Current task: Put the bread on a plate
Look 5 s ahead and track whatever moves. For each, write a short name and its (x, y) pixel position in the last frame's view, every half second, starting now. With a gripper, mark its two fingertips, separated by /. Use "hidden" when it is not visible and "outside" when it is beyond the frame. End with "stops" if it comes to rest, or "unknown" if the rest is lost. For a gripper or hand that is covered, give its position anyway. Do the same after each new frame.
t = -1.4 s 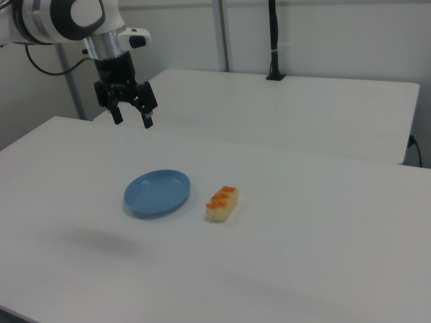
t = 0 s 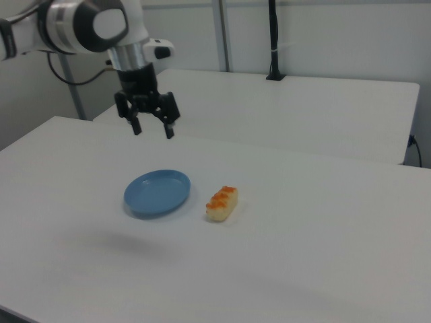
bread loaf with orange top: (222, 203) (222, 203) (222, 203) (222, 203) (222, 203) (213, 197) (198, 188) (182, 183) (164, 186) (155, 187) (156, 187)
gripper: (171, 137)/(142, 134) (213, 156)/(184, 152) (225, 172)/(197, 168) (233, 188)/(206, 183) (237, 199)/(211, 194) (234, 211)/(215, 204) (230, 202)/(215, 197) (184, 188)/(170, 184) (164, 191)/(151, 187) (171, 184)/(149, 178) (156, 141)/(131, 138)

